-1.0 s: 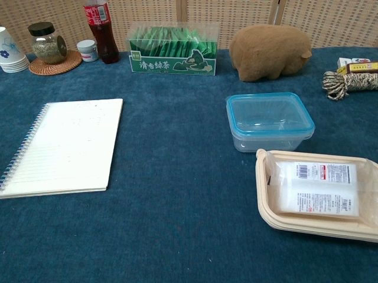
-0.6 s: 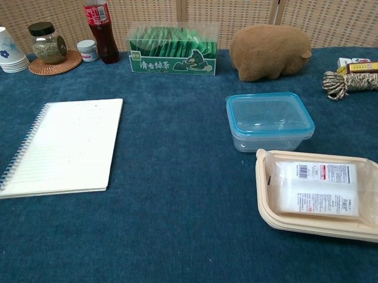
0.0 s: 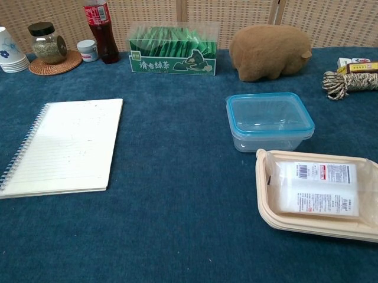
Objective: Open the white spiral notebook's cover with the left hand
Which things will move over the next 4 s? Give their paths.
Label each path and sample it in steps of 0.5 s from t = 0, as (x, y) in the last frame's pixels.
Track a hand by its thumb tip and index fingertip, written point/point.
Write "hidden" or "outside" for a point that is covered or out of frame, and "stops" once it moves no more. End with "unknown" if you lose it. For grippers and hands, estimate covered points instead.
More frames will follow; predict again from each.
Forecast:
white spiral notebook: (67, 147) (67, 147) (67, 147) (67, 147) (66, 147) (64, 144) (58, 138) (49, 132) (43, 129)
left robot hand: outside (46, 182)/(83, 119) (79, 196)/(113, 138) (91, 195)/(123, 140) (94, 192)/(123, 139) (92, 185)/(118, 136) (71, 160)/(96, 118) (51, 143)/(77, 101) outside

